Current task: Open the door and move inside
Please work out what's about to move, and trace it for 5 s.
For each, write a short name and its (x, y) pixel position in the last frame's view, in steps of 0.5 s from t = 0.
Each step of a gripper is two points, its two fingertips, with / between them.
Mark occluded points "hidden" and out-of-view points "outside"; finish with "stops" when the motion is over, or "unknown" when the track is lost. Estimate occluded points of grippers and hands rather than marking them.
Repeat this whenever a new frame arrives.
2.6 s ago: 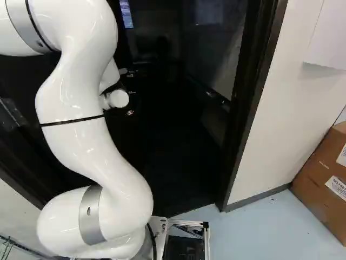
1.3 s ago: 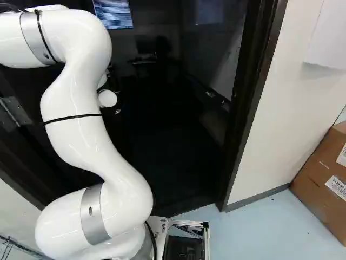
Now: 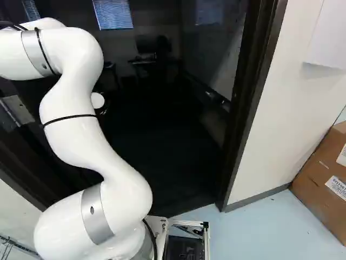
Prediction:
dark brown door: (58, 103) (55, 107) (53, 108) stops
black two-finger gripper: (81, 80)/(99, 77) (78, 81)/(96, 78) (80, 80)/(98, 78) (83, 79)/(101, 76) (86, 77)/(106, 75) (90, 76)/(110, 73) (95, 76)/(117, 74) (99, 77)/(123, 75) (103, 80)/(127, 78) (106, 82)/(132, 81) (112, 86)/(139, 84)

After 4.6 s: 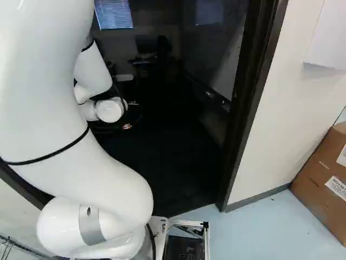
dark brown door: (52, 110) (52, 110) (52, 110) (52, 110) (52, 110) (52, 110) (51, 112) (50, 114) (49, 119) (47, 127) (44, 139)
black two-finger gripper: (106, 83)/(132, 81) (113, 87)/(141, 85) (122, 94)/(152, 93) (131, 104)/(163, 103) (135, 110)/(169, 110) stops

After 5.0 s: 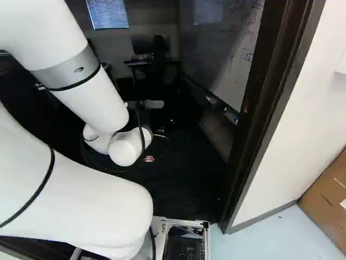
dark brown door: (44, 139) (43, 149) (41, 161) (38, 173) (36, 183) (35, 192) (35, 199) (35, 205) (35, 212) (33, 220) (30, 227)

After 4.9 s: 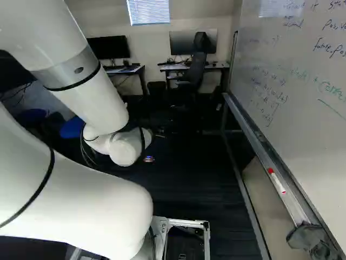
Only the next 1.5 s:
dark brown door: (31, 225) (28, 232) (26, 237) (24, 240)

